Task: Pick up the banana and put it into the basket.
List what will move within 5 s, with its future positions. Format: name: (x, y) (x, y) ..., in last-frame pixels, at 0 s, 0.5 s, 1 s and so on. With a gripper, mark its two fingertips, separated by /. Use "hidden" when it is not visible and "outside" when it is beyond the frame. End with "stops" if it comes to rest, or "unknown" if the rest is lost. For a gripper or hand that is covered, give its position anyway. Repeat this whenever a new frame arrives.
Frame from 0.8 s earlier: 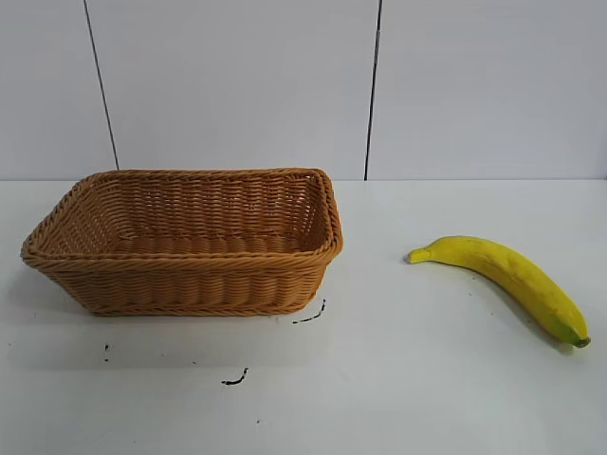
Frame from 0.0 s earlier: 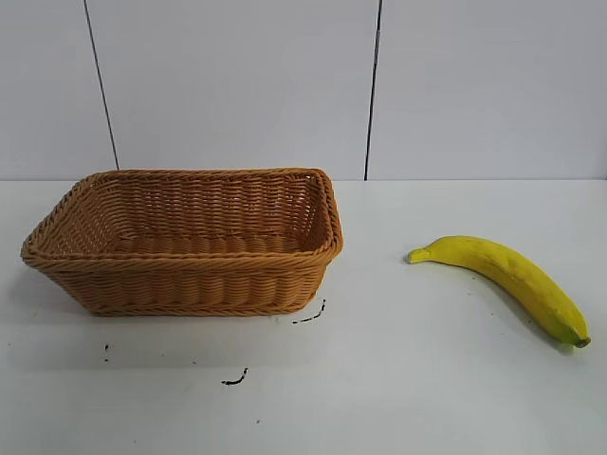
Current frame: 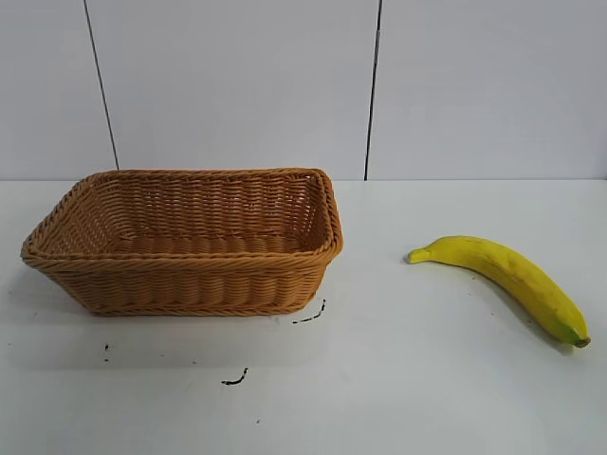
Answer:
yellow banana: (510, 276) (510, 276) (510, 276) (510, 276) (509, 276) (505, 276) (502, 274) (529, 203) (486, 88) (323, 90) (196, 115)
black robot gripper: outside outside outside outside (486, 257)/(558, 236) (488, 277)/(542, 258) (491, 293)/(528, 276) (513, 224)/(554, 205) (471, 109)/(515, 90) (317, 112)/(352, 89) (200, 140)/(223, 116)

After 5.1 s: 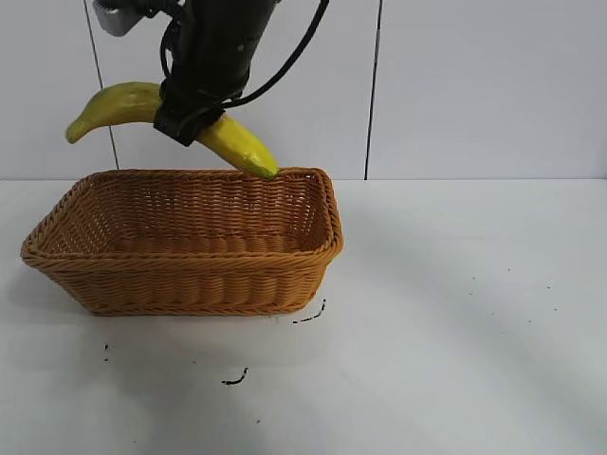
yellow banana: (177, 119) (183, 191) (188, 234) stops
black robot gripper: (184, 145)/(205, 120) (185, 197)/(208, 175) (175, 194)/(219, 170) (216, 131)/(291, 111) (365, 115)/(445, 114) (451, 115)/(531, 115) outside outside outside outside outside

